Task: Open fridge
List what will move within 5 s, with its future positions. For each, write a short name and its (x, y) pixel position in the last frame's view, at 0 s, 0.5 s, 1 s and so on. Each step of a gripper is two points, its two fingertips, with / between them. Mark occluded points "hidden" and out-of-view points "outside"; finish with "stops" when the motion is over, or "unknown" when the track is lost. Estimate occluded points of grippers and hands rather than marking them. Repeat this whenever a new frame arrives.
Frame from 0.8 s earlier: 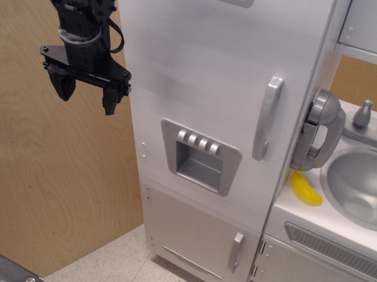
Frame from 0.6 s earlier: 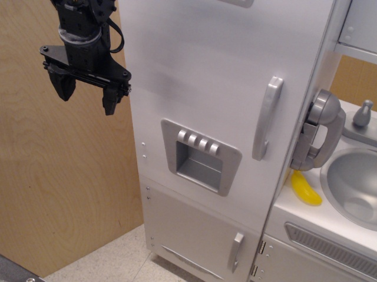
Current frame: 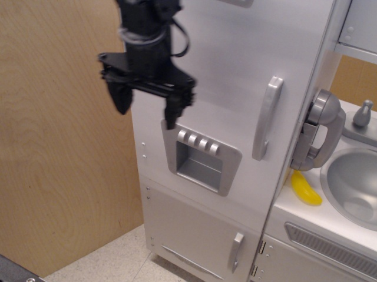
white fridge door with dispenser: (216, 106) (216, 106) (216, 106) (216, 106) (213, 108) (199, 115) (186, 120) (185, 120) (185, 120) (183, 121) (154, 133)
black robot gripper: (123, 114)/(170, 129) (183, 117)/(231, 135) (223, 115)/(270, 133) (238, 117)/(271, 130) (242, 127)/(263, 135) (207, 145)/(228, 156) (173, 172)/(211, 196) (217, 195)/(268, 233) (261, 181)/(310, 217) (244, 156)/(287, 188) (188, 157)/(234, 185)

